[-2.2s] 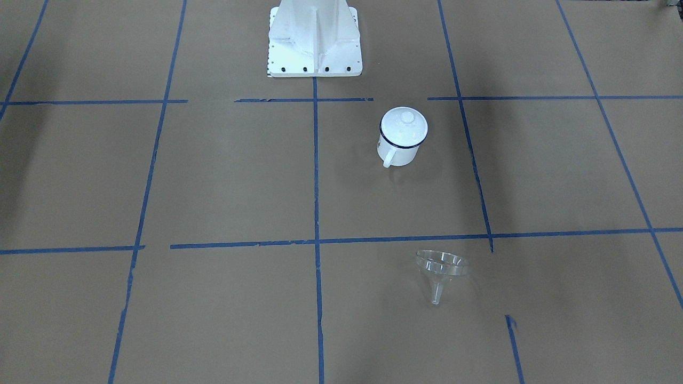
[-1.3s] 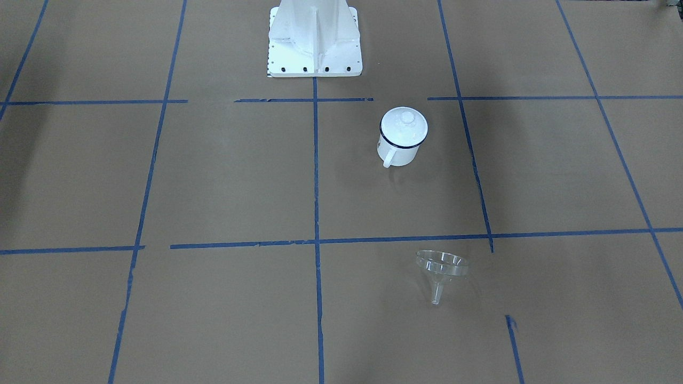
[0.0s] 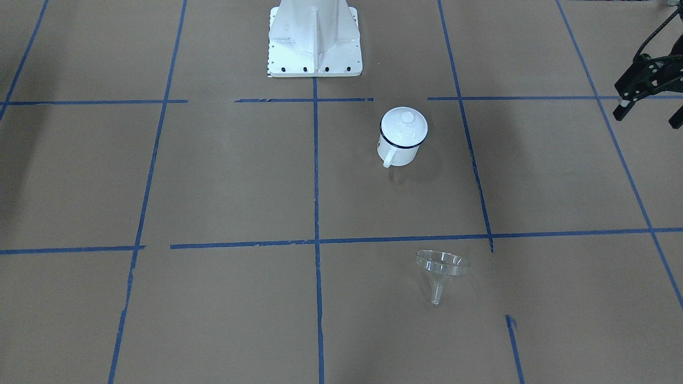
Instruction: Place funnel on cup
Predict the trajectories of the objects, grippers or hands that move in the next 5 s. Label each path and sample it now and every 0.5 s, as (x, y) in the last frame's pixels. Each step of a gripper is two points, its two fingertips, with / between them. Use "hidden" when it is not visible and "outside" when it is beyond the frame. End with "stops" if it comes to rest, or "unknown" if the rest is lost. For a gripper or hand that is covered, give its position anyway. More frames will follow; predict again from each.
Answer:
white round lid: (404, 125) (404, 125) (404, 125) (404, 125) (404, 125) (404, 124) (403, 122) (402, 121) (431, 127) (461, 133) (469, 142)
robot's left gripper: (669, 127)/(618, 120) (584, 124)/(539, 117) (502, 115)/(462, 116) (445, 112)/(407, 119) (425, 113)/(391, 121) (420, 116)/(393, 122) (411, 118)/(398, 121) (410, 112)/(396, 115) (421, 109)/(407, 111) (474, 114)/(459, 116) (482, 136)/(469, 137)

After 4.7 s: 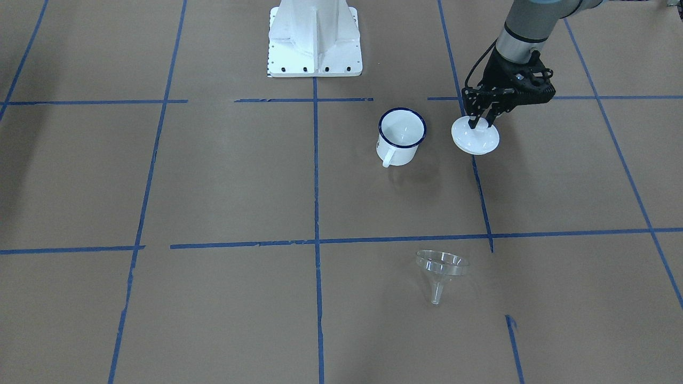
white round lid: (475, 135) (462, 149) (449, 159) (445, 161) stops
clear funnel: (441, 270) (441, 270) (441, 270) (441, 270) (441, 270) (441, 270) (441, 270) (441, 270) (444, 267) (445, 242) (441, 177)
robot's left gripper: (485, 125)/(471, 126) (473, 141)/(460, 142) (455, 152)/(442, 153) (466, 155)/(439, 158) (477, 175)/(441, 179) (463, 218)/(426, 228) (446, 253)/(420, 273) (444, 266)/(424, 285) (433, 278)/(430, 281) (443, 249)/(440, 252) (459, 170)/(456, 172)

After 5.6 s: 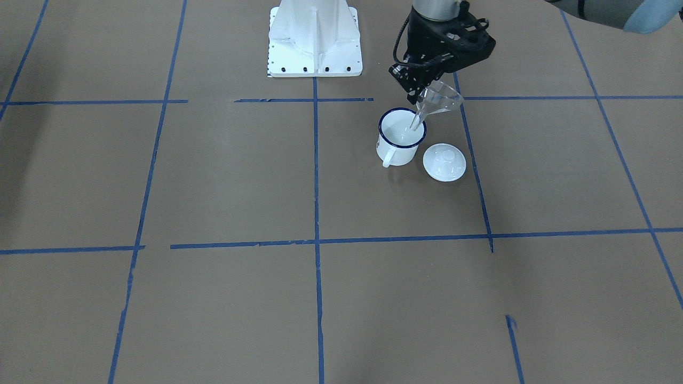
clear funnel: (437, 101) (423, 99) (415, 104) (408, 110) (406, 115) (405, 120) stops
robot's left gripper: (416, 101)/(412, 103) (400, 104)/(396, 106) (393, 108)/(389, 110) (387, 114)/(383, 116) (383, 117)/(373, 120) (391, 103)/(353, 113) (426, 106)/(379, 112) (528, 158)/(476, 153) (665, 193)/(616, 185) outside outside

